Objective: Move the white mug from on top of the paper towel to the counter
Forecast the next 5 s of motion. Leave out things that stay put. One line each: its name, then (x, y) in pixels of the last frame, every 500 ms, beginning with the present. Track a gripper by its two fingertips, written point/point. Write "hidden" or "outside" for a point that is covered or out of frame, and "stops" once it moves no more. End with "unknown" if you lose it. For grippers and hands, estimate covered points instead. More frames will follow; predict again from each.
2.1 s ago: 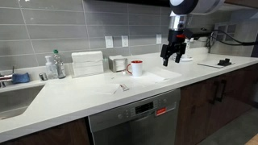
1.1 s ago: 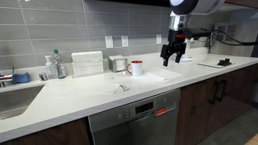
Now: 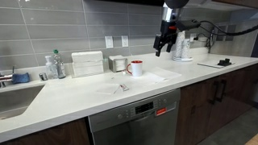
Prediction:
white mug with red handle: (136, 68) (136, 68) (136, 68) (136, 68) (136, 68) (136, 68) (136, 68) (136, 68) (136, 68) (138, 65) (145, 58)
gripper: (167, 52)/(158, 56) (154, 48)/(146, 52) (143, 54)/(137, 59) (141, 56)/(135, 62) (140, 55)/(136, 61) (139, 59)/(136, 64) (138, 59)/(136, 65) (136, 63)/(134, 68) (136, 67)/(136, 68) (137, 66)/(137, 67) (144, 55)/(143, 55)

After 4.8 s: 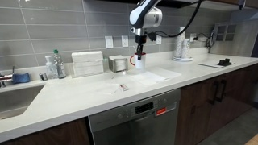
white mug with red handle: (139, 61) (154, 54) (165, 54) (170, 55) (172, 57) (174, 59) (173, 61) (172, 62) (171, 62) stops
gripper: (139, 59)/(139, 60) (154, 52)/(154, 53) (167, 53)/(167, 53) (168, 53)/(168, 53) (172, 55)/(171, 55) (174, 57)/(173, 57) (173, 59)/(173, 59) (171, 60)/(171, 60) (171, 60)/(170, 61) stops

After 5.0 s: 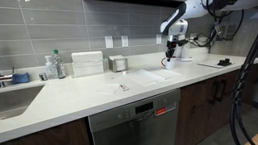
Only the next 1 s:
gripper: (169, 61)/(169, 62) (170, 59)/(168, 60) (173, 52)/(168, 54)

